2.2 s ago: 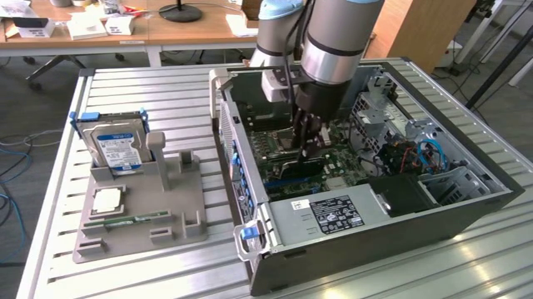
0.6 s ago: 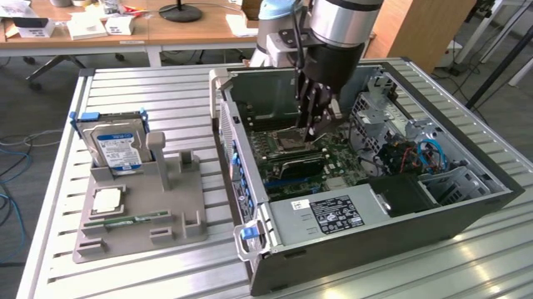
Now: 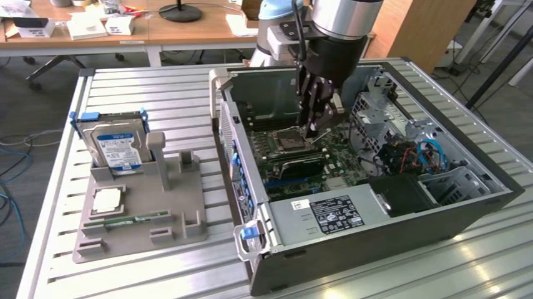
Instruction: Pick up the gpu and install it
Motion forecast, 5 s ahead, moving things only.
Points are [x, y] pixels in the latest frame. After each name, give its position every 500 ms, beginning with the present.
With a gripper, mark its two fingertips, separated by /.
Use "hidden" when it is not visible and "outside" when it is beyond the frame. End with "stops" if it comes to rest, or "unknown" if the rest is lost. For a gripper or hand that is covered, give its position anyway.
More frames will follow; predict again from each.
gripper: [302, 126]/[308, 138] [302, 126]/[308, 138] [302, 126]/[308, 138] [303, 126]/[308, 137] [305, 131]/[306, 133] [305, 132]/[305, 132] [305, 133]/[305, 134] [304, 137]/[304, 137] [303, 141]/[303, 141] [302, 144]/[302, 144] [301, 146]/[301, 146]

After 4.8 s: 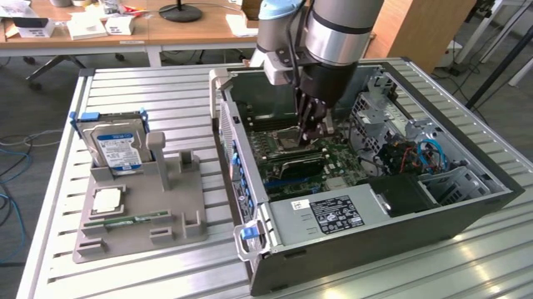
gripper: [301, 145]/[301, 145] [301, 147]/[301, 147] [300, 149]/[300, 149] [300, 151]/[300, 152] [299, 154]/[299, 154] [298, 156]/[298, 156] stops

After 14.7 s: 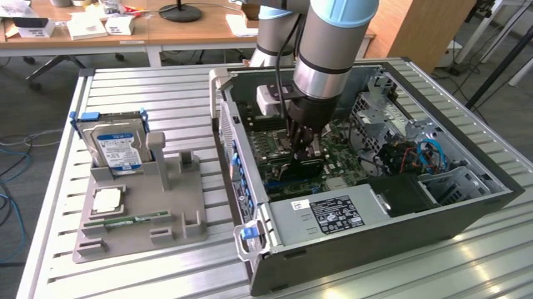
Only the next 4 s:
gripper: [293, 163]/[293, 164] [293, 163]/[293, 164] [293, 163]/[293, 163] [294, 160]/[294, 160] [295, 155]/[296, 155] [297, 149]/[297, 149] [299, 141]/[299, 141] [301, 133]/[301, 134] [302, 129]/[302, 129]

